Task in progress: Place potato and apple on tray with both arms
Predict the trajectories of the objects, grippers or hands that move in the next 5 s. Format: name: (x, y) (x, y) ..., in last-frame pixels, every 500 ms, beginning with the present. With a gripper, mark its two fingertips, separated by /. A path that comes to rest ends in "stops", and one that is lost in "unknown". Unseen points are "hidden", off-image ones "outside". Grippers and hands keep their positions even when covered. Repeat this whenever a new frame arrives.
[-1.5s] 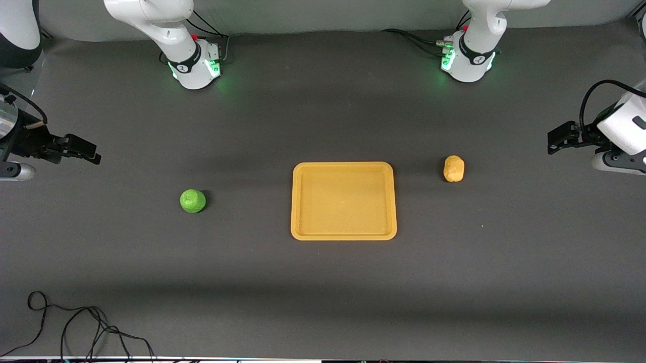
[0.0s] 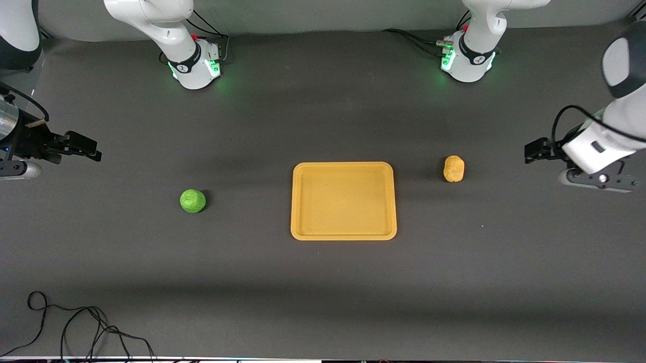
green apple: (193, 201) (193, 201) (193, 201) (193, 201) (194, 201) (193, 202) (193, 202) (177, 204) (147, 203) (148, 201) (200, 200)
yellow potato: (454, 168) (454, 168) (454, 166) (453, 164) (452, 165) (452, 167) (401, 185) hidden hidden hidden (382, 205)
robot's left gripper: (527, 160)/(565, 164) (474, 171)/(503, 177) (445, 173)/(467, 177) (438, 170)/(460, 175) (445, 162)/(466, 167) (446, 165)/(461, 168) (392, 189)/(410, 187) (375, 195)/(392, 194) (375, 198)/(395, 197) (383, 206)/(407, 203) (475, 184)/(512, 181)
robot's right gripper: (62, 160)/(99, 158) (87, 168)/(123, 164) (119, 172)/(154, 168) (145, 188)/(175, 185) (170, 212)/(196, 209) (178, 209)/(203, 207) (181, 201)/(205, 199) (172, 204)/(191, 202) (134, 200)/(158, 198) (139, 199)/(165, 196) (179, 197)/(204, 196)

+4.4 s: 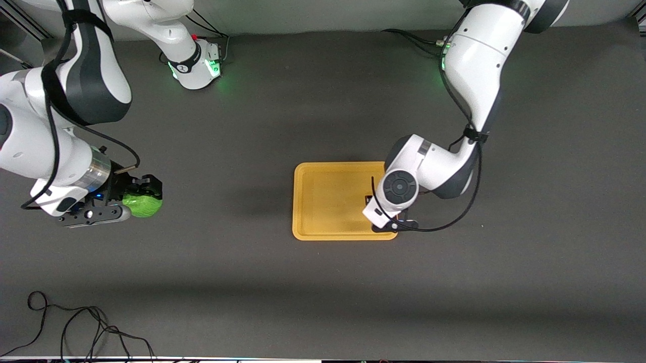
green apple: (143, 202) (184, 200) (262, 200) (304, 203) (343, 205) (341, 209) stops
robot's left gripper: (377, 203)/(400, 201) (455, 190)/(489, 186) (532, 157)/(576, 155) (552, 124)/(598, 123) (544, 127)/(587, 126) (537, 132)/(579, 131) (539, 136)/(581, 135) (539, 138)/(581, 137) stops
robot's right gripper: (135, 200)/(160, 196) (165, 198)/(190, 196) (266, 193)/(290, 196) (330, 185)/(351, 189) (332, 202)/(351, 206) (330, 206)/(351, 210) (308, 186)/(339, 194) (205, 179)/(243, 184) (102, 183)/(140, 183) (62, 170)/(99, 169) (54, 162)/(92, 162)

